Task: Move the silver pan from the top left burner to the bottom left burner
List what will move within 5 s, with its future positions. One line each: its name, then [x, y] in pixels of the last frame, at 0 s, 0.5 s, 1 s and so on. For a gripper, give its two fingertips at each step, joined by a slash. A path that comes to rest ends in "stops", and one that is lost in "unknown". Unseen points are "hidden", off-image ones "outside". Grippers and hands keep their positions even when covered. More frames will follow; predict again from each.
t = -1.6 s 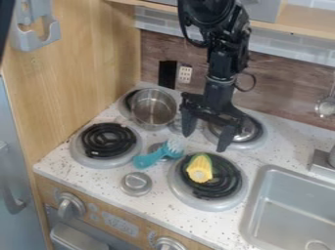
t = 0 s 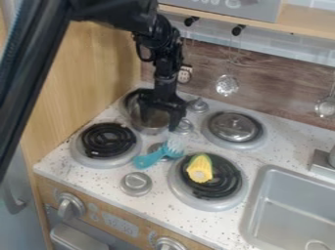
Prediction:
silver pan: [151, 114] [151, 115] [151, 116] [151, 118] [149, 119] [142, 117] [135, 114] [124, 116] [95, 131] stops
black robot gripper: [144, 121]/[172, 130] [140, 120]/[168, 130] [139, 122]/[166, 133] [138, 125]/[165, 138] [139, 126]/[163, 138] [143, 124]/[161, 132] [147, 121]/[158, 127] [145, 122]/[151, 125] [118, 135]/[124, 137] [120, 140]/[126, 142] [121, 143]/[128, 146]

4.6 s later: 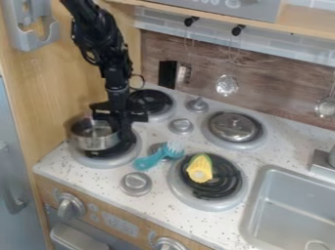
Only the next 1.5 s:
silver pan: [95, 133] [97, 133] [100, 133] [103, 133]
black robot gripper: [120, 141]/[127, 144] [121, 142]/[130, 145] [121, 134]/[139, 141] [121, 127]/[148, 136]

